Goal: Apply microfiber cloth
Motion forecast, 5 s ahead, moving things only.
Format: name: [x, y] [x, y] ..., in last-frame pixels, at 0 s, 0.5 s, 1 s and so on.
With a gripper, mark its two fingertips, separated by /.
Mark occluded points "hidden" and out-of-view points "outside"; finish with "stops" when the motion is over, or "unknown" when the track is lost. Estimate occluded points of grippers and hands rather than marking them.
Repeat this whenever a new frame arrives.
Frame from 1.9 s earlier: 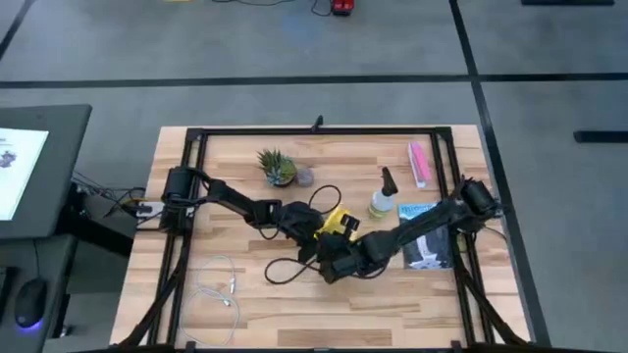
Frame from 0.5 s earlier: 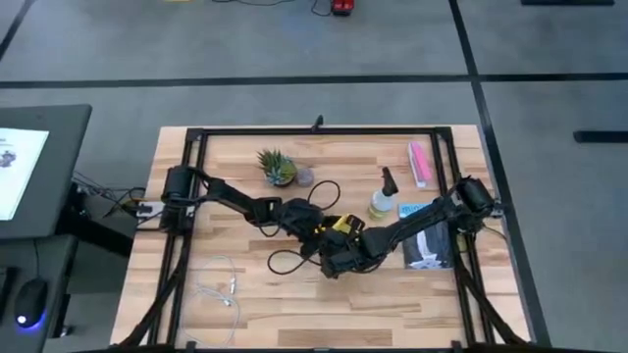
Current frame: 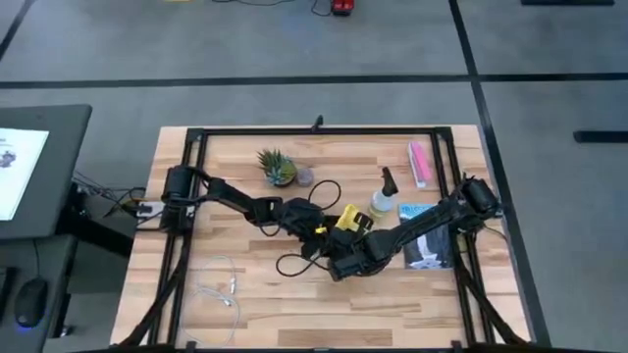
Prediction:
yellow microfiber cloth: [347, 228] [346, 243] [346, 237] [342, 224] [338, 244] [349, 241] [345, 245] [340, 234] [341, 236] [341, 245] [347, 247]
right gripper: [343, 231]/[348, 232] [342, 242]/[347, 244] [342, 238]/[347, 240] [338, 227]/[342, 228] [335, 242]/[339, 243] [345, 242]/[350, 244] [339, 240]/[344, 242] [337, 233]/[342, 235] [338, 236]/[343, 238] [338, 243]/[343, 245] [342, 246]/[347, 246]

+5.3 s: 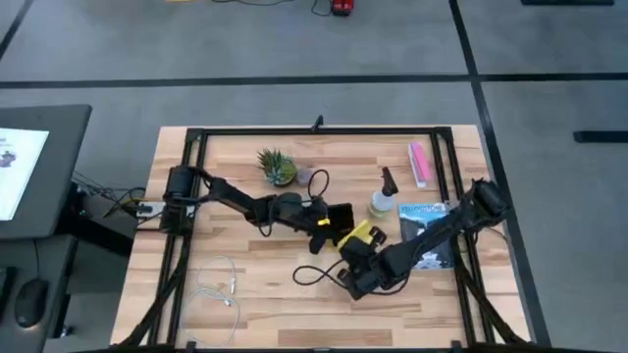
black smartphone: [334, 219] [334, 218] [335, 218] [336, 219] [335, 236] [331, 244] [331, 246] [330, 247] [329, 249] [329, 253] [329, 255]
left gripper: [330, 221]/[326, 227] [330, 220]/[326, 227] [330, 219]/[326, 226] [330, 220]/[326, 227] [329, 230]/[326, 237] [328, 234]/[325, 241] [329, 235]/[325, 242] [328, 234]/[325, 241] [327, 236]/[324, 243] stops

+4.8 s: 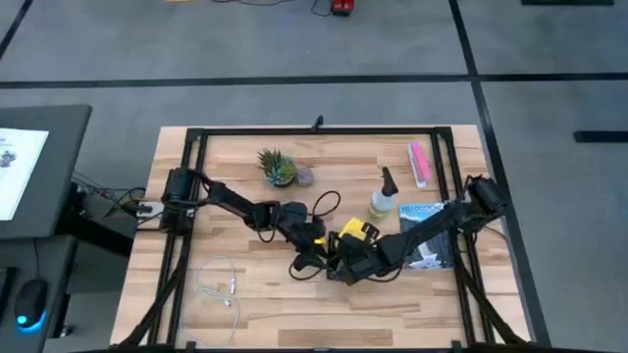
yellow microfiber cloth: [353, 240] [351, 243] [354, 245] [358, 248] [362, 252] [361, 253] [353, 252] [341, 251] [335, 254] stops
black smartphone: [329, 255] [331, 254] [332, 260] [333, 260] [333, 259] [332, 258] [325, 255] [318, 253] [315, 256] stops
left gripper: [325, 243]/[323, 250] [327, 237]/[326, 244] [329, 238]/[327, 245] [331, 238]/[329, 245] [334, 237]/[331, 244] [336, 234]/[332, 242] [331, 232]/[327, 241] [318, 238]/[316, 246] [312, 247]/[310, 254] stops
right gripper: [344, 241]/[349, 242] [343, 244]/[348, 245] [347, 247]/[352, 248] [352, 249]/[356, 250] [356, 252]/[360, 253] [355, 252]/[360, 253] [347, 252]/[352, 253] [334, 249]/[339, 249] [325, 250]/[330, 248] stops

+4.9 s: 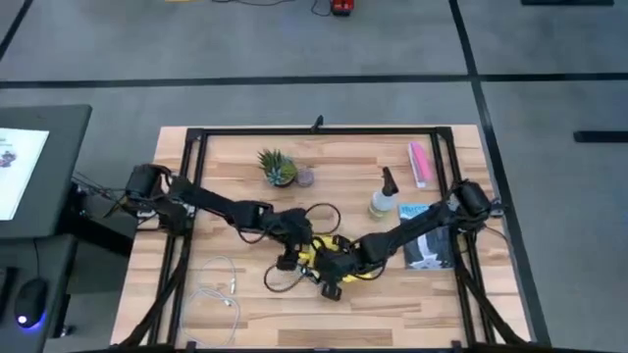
yellow microfiber cloth: [334, 258] [335, 255] [336, 251] [338, 248] [324, 257] [325, 263] [331, 265] [337, 261] [336, 255] [336, 249] [339, 243]
left gripper: [308, 250]/[308, 257] [312, 247]/[311, 254] [315, 245]/[315, 252] [319, 242]/[318, 249] [319, 240]/[318, 247] [321, 238]/[319, 245] [323, 237]/[321, 243] [321, 238]/[320, 245] stops
right gripper: [323, 255]/[327, 252] [327, 253]/[331, 250] [331, 250]/[335, 248] [335, 248]/[339, 246] [326, 257]/[329, 253] [321, 259]/[324, 255] [321, 258]/[325, 255] [328, 257]/[332, 254] [328, 255]/[332, 252] [329, 253]/[334, 252] [332, 250]/[337, 248]

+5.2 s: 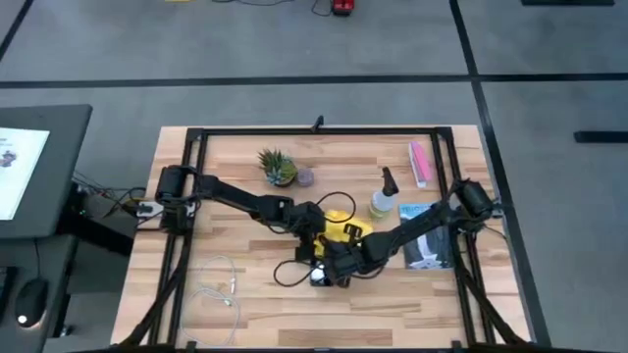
yellow microfiber cloth: [341, 236] [335, 254] [339, 258] [338, 260] [336, 261] [337, 261] [338, 259] [344, 255] [355, 247] [364, 246] [372, 250]
black smartphone: [322, 263] [322, 263] [322, 263] [322, 263] [323, 263] [323, 263] [323, 263] [324, 262] [326, 259] [320, 259] [309, 262]
left gripper: [321, 244]/[319, 251] [321, 244]/[319, 251] [321, 244]/[319, 251] [321, 244]/[319, 251] [322, 244]/[320, 251] [322, 244]/[320, 251] [322, 244]/[320, 251] [322, 244]/[320, 251] [323, 244]/[321, 251] [317, 249]/[315, 255] [307, 256]/[305, 262]
right gripper: [333, 245]/[338, 244] [327, 258]/[332, 256] [328, 258]/[333, 256] [328, 258]/[333, 256] [327, 258]/[332, 256] [328, 257]/[333, 255] [330, 256]/[335, 254] [334, 253]/[339, 253] [344, 250]/[349, 250] [353, 251]/[358, 252] [362, 256]/[367, 257]

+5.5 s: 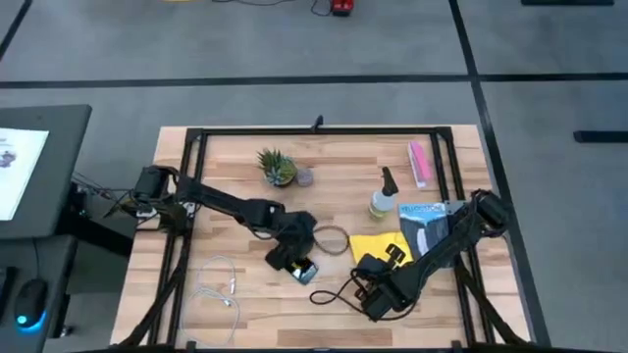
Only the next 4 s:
left gripper: [296, 264]/[295, 270] [296, 265]/[297, 270] [296, 267]/[298, 271] [296, 268]/[300, 271] [287, 277]/[308, 260] [285, 276]/[311, 256] [288, 272]/[312, 254] stops

